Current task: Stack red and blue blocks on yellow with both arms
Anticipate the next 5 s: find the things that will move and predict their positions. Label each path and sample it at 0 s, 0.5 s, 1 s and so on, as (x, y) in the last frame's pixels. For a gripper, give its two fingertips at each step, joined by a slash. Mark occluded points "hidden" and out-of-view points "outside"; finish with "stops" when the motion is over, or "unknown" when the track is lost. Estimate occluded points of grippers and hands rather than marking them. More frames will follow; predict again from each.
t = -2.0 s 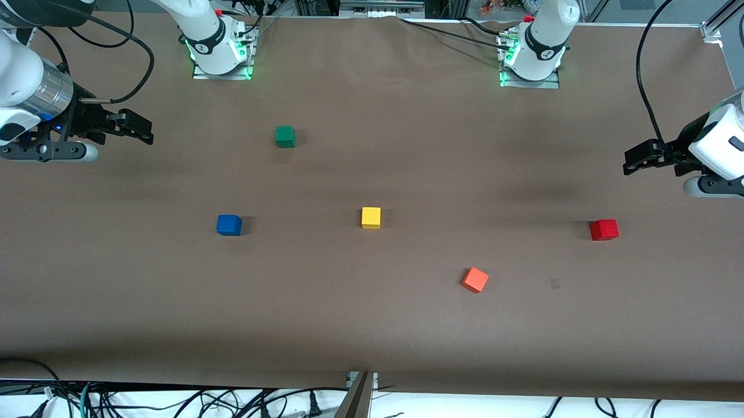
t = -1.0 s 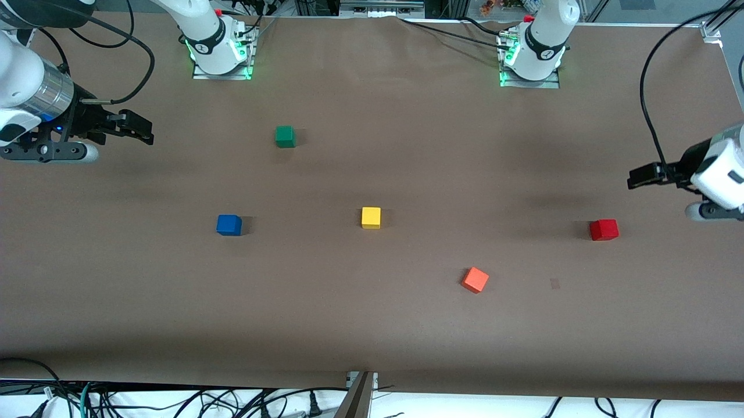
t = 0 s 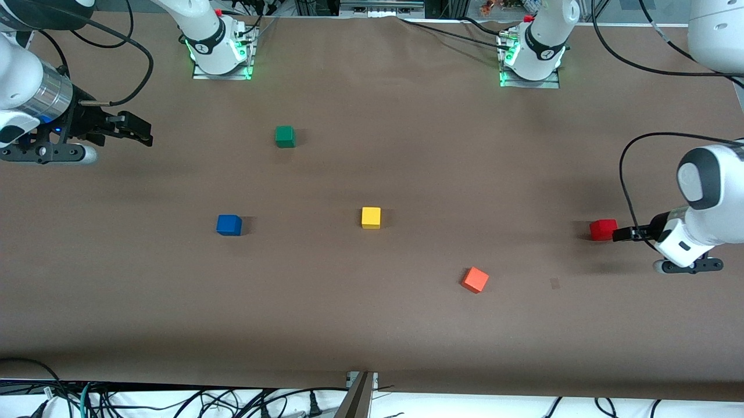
red block: (603, 230) (603, 230) (603, 230) (602, 230) (598, 235) (551, 232) (471, 218) (391, 204) (368, 194) (367, 203) (370, 210)
robot's left gripper: (616, 238)/(650, 235) (599, 237)/(629, 235) (595, 234)/(624, 233) (595, 231)/(616, 232) (596, 233)/(613, 234) (555, 244)/(574, 248) (427, 214)/(448, 217) (376, 198)/(396, 202) (351, 187)/(369, 190) (352, 200)/(370, 203) (358, 208)/(376, 210)

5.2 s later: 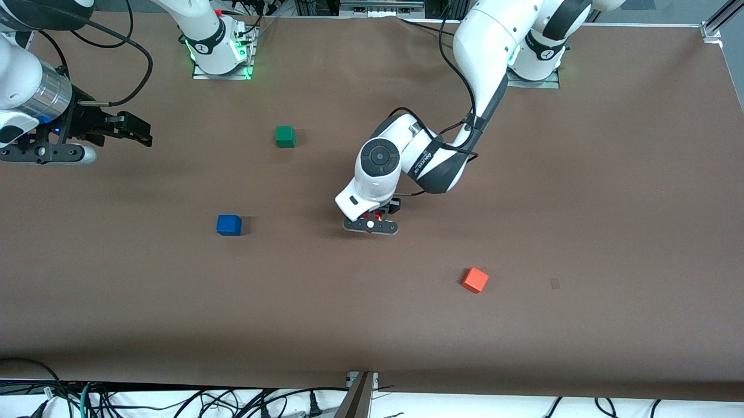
blue block: (229, 225) (229, 225) (229, 225) (229, 225) (229, 225) (229, 225) (229, 225) (232, 224) (256, 214) (317, 196) (360, 190)
robot's left gripper: (360, 210)/(379, 212) (361, 211)/(380, 212) (360, 213)/(388, 215) (372, 220)/(406, 221) (437, 248)/(474, 242) (529, 263)/(566, 247) (601, 236)/(642, 222) (627, 211)/(672, 202) (633, 203)/(681, 194) (646, 169)/(693, 163) (631, 165)/(678, 161)
robot's right gripper: (105, 142)/(149, 143) (105, 143)/(149, 143) (105, 147)/(149, 147) (122, 166)/(164, 166) (151, 195)/(190, 193) (187, 217)/(220, 217) (210, 228)/(240, 229) (218, 229)/(237, 230) (238, 220)/(257, 220) (308, 195)/(328, 194) (352, 194)/(371, 193)

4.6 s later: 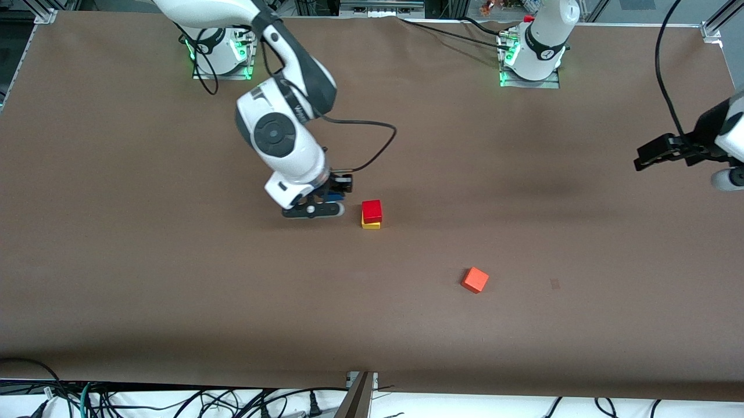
blue block: (334, 192) (368, 189) (371, 194) (372, 199) stops
robot's right gripper: (322, 194)/(342, 193) (357, 194)/(376, 193) (358, 200)/(378, 199) (363, 205)/(383, 203) (362, 208)/(382, 206) (362, 208)/(382, 206) (355, 208)/(388, 205) (345, 204)/(380, 202) (303, 182)/(343, 183) (220, 159)/(263, 159) (159, 125)/(201, 124)

